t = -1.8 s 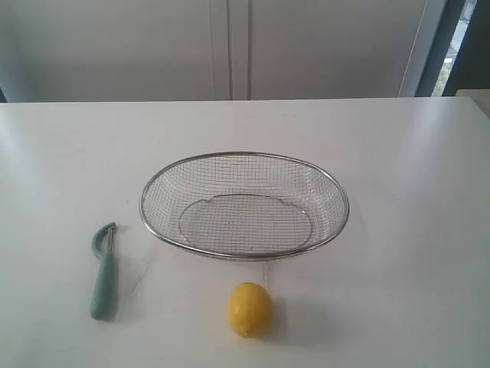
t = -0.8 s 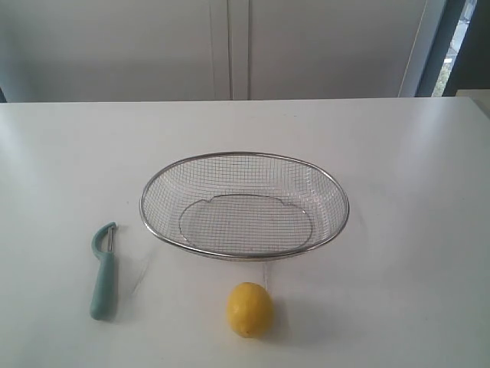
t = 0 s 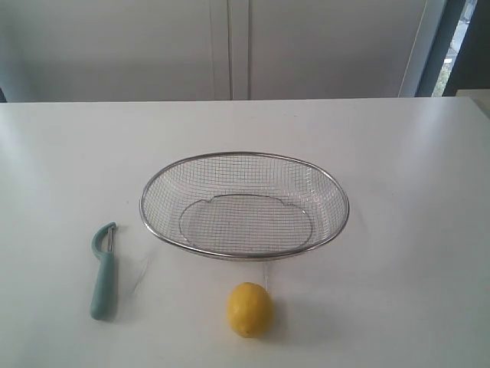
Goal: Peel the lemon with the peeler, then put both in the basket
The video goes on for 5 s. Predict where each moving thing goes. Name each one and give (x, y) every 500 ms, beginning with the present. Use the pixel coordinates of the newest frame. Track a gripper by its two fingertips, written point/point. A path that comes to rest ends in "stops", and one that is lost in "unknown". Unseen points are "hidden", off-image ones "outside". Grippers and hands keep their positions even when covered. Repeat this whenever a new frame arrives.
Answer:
teal peeler: (104, 271) (104, 271) (104, 271) (104, 271) (104, 271) (104, 271) (104, 271) (91, 279) (106, 280) (129, 282) (125, 292)
robot's right gripper: outside (475, 226)/(475, 226) (352, 216)/(352, 216) (225, 217)/(225, 217) (107, 250)/(107, 250) (94, 278)/(97, 275) (81, 299)/(107, 277) (87, 307)/(110, 286) (105, 300)/(122, 283) (144, 313)/(159, 294) (142, 316)/(156, 297)

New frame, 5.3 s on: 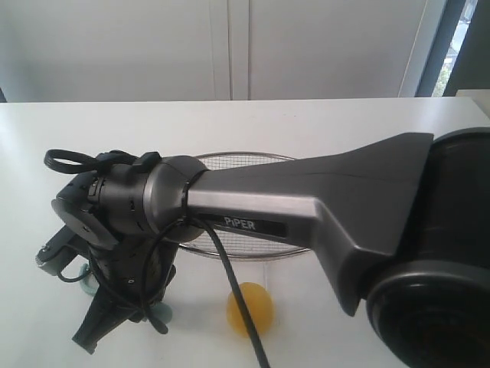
teal peeler: (123, 292) (121, 293) (120, 294) (119, 294) (128, 254) (148, 152) (289, 163) (434, 167) (427, 188) (396, 208) (392, 209)
robot's right gripper: (140, 315)/(155, 296) (139, 316)/(153, 298) (139, 319)/(154, 299) (138, 320)/(153, 300) (132, 294)/(148, 275) (172, 184)/(190, 165) (324, 213)/(344, 189) outside (428, 239)/(449, 225) (417, 245)/(437, 231) (408, 250)/(428, 238)

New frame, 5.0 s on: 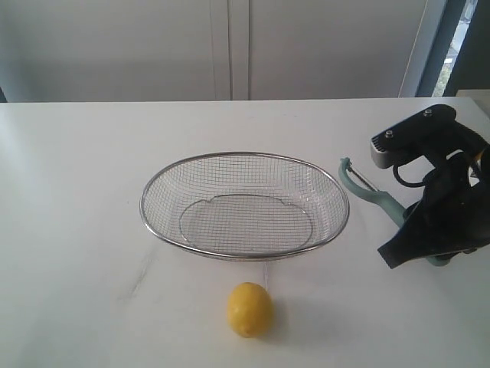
teal peeler: (392, 209) (392, 209) (392, 209) (395, 213) (394, 215) (393, 216) (393, 217) (393, 218) (394, 219) (395, 220) (397, 223)
robot's left gripper: outside outside outside outside outside outside (106, 12)/(109, 12) outside (151, 169)/(153, 171) (225, 259)/(244, 274) (215, 265)/(285, 293)
robot's right gripper: (408, 250)/(428, 238) (408, 250)/(428, 238) (408, 250)/(428, 238) (411, 254)/(431, 242) (407, 257)/(427, 245) (407, 257)/(427, 245) (407, 257)/(428, 246) (408, 258)/(428, 246) (409, 260)/(429, 248) stops

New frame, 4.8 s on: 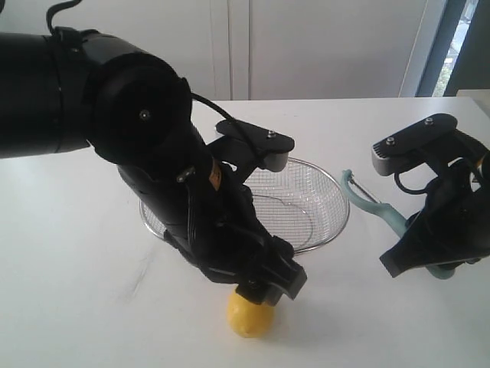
teal peeler: (396, 222) (398, 224) (399, 227) (400, 229) (400, 229) (400, 229) (400, 229) (400, 229) (400, 229) (397, 226) (388, 204)
yellow lemon: (250, 310) (250, 310) (250, 310) (250, 310) (250, 310) (250, 310) (250, 310) (250, 310) (240, 310) (194, 271) (98, 160)
robot's left gripper: (218, 261)/(281, 294) (204, 273)/(275, 288) (207, 296)/(277, 307) (220, 301)/(287, 311) (228, 302)/(293, 310) (227, 302)/(292, 311) (224, 313)/(287, 324) (227, 314)/(289, 326) (228, 317)/(279, 329) (195, 272)/(242, 306) (59, 134)/(97, 187)
robot's right gripper: (411, 262)/(431, 250) (411, 264)/(432, 253) (413, 268)/(434, 257) (414, 271)/(435, 259) (414, 271)/(435, 259) (413, 271)/(434, 259) (413, 271)/(434, 259) (413, 271)/(434, 259) (413, 271)/(434, 259) (413, 271)/(434, 259) (406, 251)/(427, 239)

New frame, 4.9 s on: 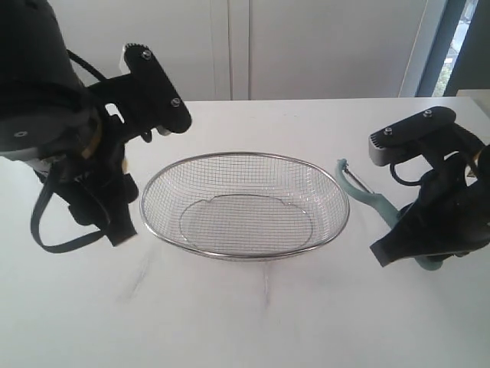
teal peeler: (387, 212) (392, 173) (320, 207) (249, 241) (237, 229) (224, 217) (212, 205) (211, 225) (211, 236) (215, 212) (218, 200)
yellow lemon: (102, 166) (84, 133) (121, 143) (157, 152) (163, 153) (169, 153) (175, 154) stops
robot's left gripper: (83, 150)/(122, 201) (62, 117)/(103, 164) (113, 135)/(143, 160) (157, 157)/(183, 174) (179, 163)/(197, 183) (182, 161)/(200, 180) (182, 161)/(200, 180) stops
robot's right gripper: (400, 254)/(421, 243) (421, 205)/(438, 185) (329, 215)/(340, 190) (300, 252)/(301, 223) (258, 239)/(260, 209) (258, 229)/(262, 200) (258, 228)/(263, 198) (258, 227)/(263, 198) (255, 257)/(257, 230) (262, 228)/(265, 200) (262, 219)/(267, 191)

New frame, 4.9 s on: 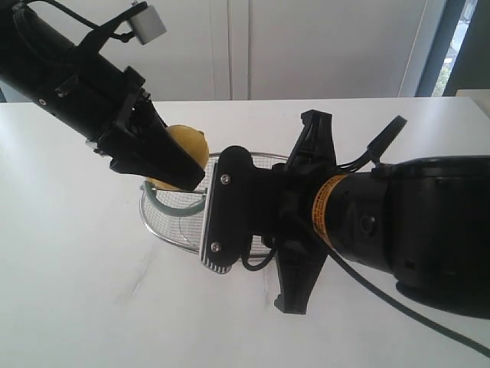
teal peeler: (218, 201) (219, 196) (208, 206) (204, 210) (209, 210) (235, 203) (232, 198) (216, 201) (220, 196) (206, 209) (211, 222)
robot's right gripper: (262, 219)/(267, 191) (262, 213)/(267, 185) (251, 223)/(255, 194) (243, 224)/(248, 194) (252, 229)/(255, 200) (286, 213)/(289, 187) (276, 208)/(280, 180) (263, 213)/(267, 185) (264, 209)/(268, 180) (253, 221)/(256, 190) (256, 229)/(259, 198)

